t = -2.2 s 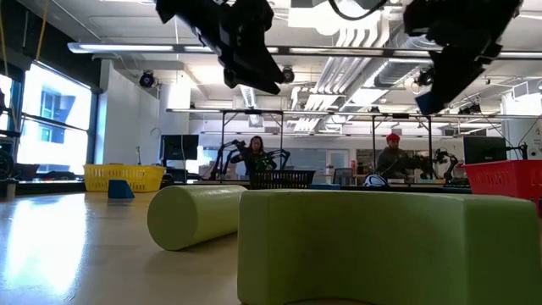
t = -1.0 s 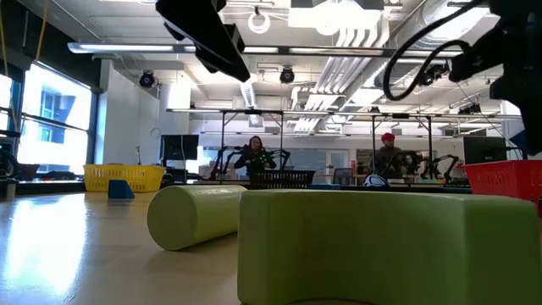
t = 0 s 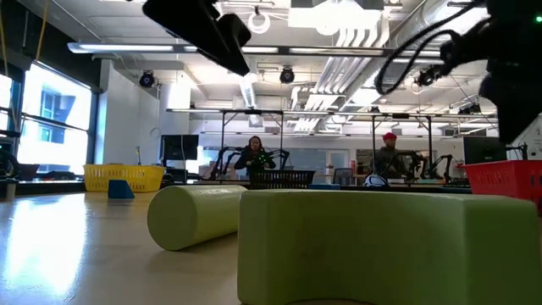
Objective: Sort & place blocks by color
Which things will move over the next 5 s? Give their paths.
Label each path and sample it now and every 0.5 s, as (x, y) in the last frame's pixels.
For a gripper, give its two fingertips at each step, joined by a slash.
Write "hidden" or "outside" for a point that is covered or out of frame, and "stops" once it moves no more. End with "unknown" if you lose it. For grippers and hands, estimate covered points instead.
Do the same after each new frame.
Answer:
green cylinder block: (202, 216) (202, 216) (202, 216) (202, 216) (202, 216) (202, 216) (202, 216) (202, 216) (202, 216) (203, 216) (220, 169)
robot's left gripper: (244, 71)/(225, 56) (251, 38)/(227, 17) (238, 43)/(248, 3) (219, 22)/outside (187, 32)/outside (144, 31)/(146, 4) (130, 41)/(133, 26) (130, 41)/(133, 26) (132, 40)/(137, 24) stops
robot's right gripper: (504, 142)/(511, 128) (448, 101)/(459, 94) (437, 91)/(449, 86) (435, 92)/(446, 88) (385, 68)/(389, 75) outside/(287, 4) outside (240, 68)/(205, 73) (236, 164)/(199, 155) (233, 239)/(202, 223) (219, 199)/(211, 196)

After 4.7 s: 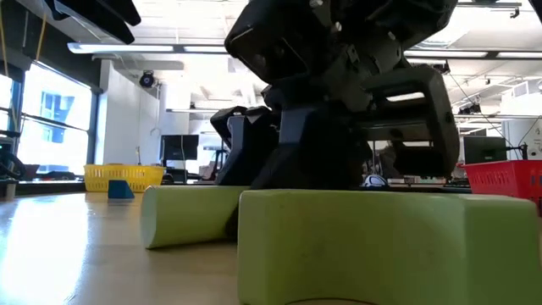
green cylinder block: (204, 215) (230, 139) (256, 63) (271, 97) (287, 140) (288, 160) hidden hidden hidden hidden hidden
robot's left gripper: (133, 40)/(138, 24) (142, 31)/(138, 18) (160, 29)/(157, 17) (167, 35)/(165, 27) (167, 35)/(165, 26) (167, 35)/(165, 26) (153, 41)/(145, 27) (87, 66)/(56, 50) outside outside outside
robot's right gripper: (226, 236)/(212, 230) (221, 138)/(217, 139) (262, 73)/(263, 72) (276, 106)/(278, 105) (290, 142)/(293, 142) (288, 163)/(292, 163) (285, 164)/(297, 165) (285, 130)/(295, 134) (279, 106)/(288, 113) (287, 106)/(295, 115) (290, 108)/(297, 115)

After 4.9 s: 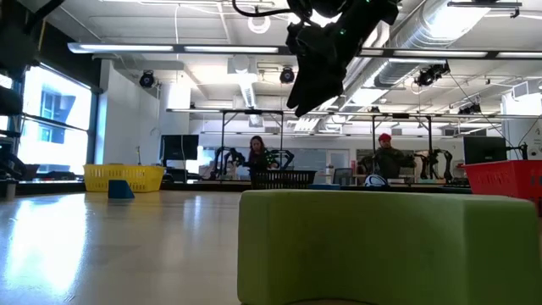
long wooden plank block: hidden hidden hidden (67, 169) (119, 143) (128, 138) (130, 144) (138, 152) (135, 158) (135, 164) (135, 164)
robot's left gripper: outside outside outside (79, 167)/(70, 172) (130, 136)/(129, 141) (127, 135)/(129, 140) (129, 141)/(130, 147) (137, 150)/(138, 156) (133, 156)/(135, 162) (133, 145)/(137, 154) (131, 145)/(135, 154)
robot's right gripper: (290, 108)/(297, 115) (292, 108)/(300, 116) (331, 97)/(336, 104) (355, 91)/(358, 96) (361, 85)/(362, 91) (362, 85)/(365, 91) (362, 84)/(364, 90) (364, 82)/(367, 90) (405, 78)/(404, 88) (412, 73)/(411, 84) (419, 68)/(416, 80)

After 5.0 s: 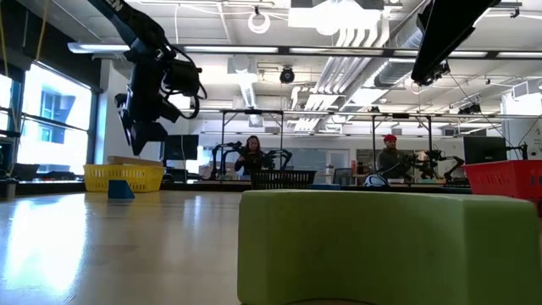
robot's left gripper: (131, 145)/(135, 154) (130, 150)/(133, 159) (127, 155)/(128, 165) (129, 147)/(130, 157) (132, 147)/(134, 156) (129, 151)/(130, 161) (130, 147)/(131, 157) (126, 151)/(125, 160) (125, 151)/(124, 158) (147, 137)/(149, 141) (152, 125)/(151, 124)
robot's right gripper: (419, 68)/(416, 80) (419, 68)/(416, 80) (419, 68)/(416, 80) (417, 68)/(415, 80) (417, 69)/(414, 80) (412, 69)/(411, 79) (412, 69)/(411, 79) (412, 69)/(411, 79) (412, 69)/(411, 79) (397, 53)/(397, 72) (348, 78)/(359, 91)

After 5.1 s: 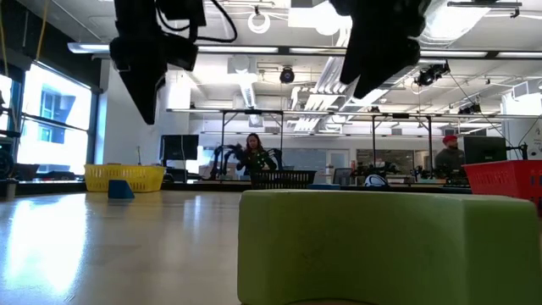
blue rectangular block: (324, 191) (324, 191) (324, 191) (324, 191) (361, 173) (429, 139) hidden hidden hidden hidden hidden
robot's left gripper: (151, 124)/(150, 123) (135, 114)/(132, 111) (143, 103)/(138, 97) (151, 101)/(146, 95) (155, 104)/(151, 98) (158, 104)/(153, 95) (206, 74)/(201, 54) (210, 71)/(205, 50) stops
robot's right gripper: (344, 86)/(356, 98) (320, 127)/(337, 133) (318, 178)/(335, 175) (317, 204)/(330, 199) (342, 196)/(347, 192) (419, 144)/(424, 140) (480, 128)/(486, 121) (514, 134)/(520, 127) outside outside outside

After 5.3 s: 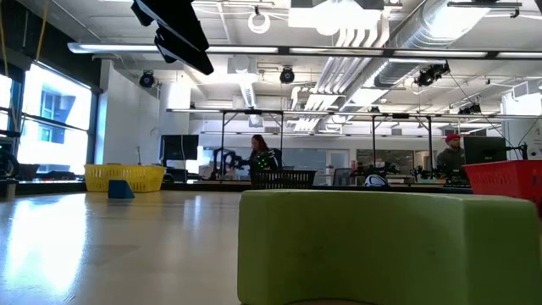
short wooden block: hidden hidden hidden hidden (390, 38) (312, 1) hidden hidden hidden hidden (216, 71)
robot's left gripper: (210, 71)/(205, 50) (210, 71)/(205, 50) (211, 71)/(205, 51) (212, 70)/(206, 51) (238, 56)/(232, 51) (268, 16)/(266, 14) outside outside outside (260, 21)/(261, 26) (215, 85)/(216, 91)
robot's right gripper: outside outside outside outside (395, 39)/(396, 49) outside outside outside outside outside/(290, 11) (308, 6)/(312, 31)

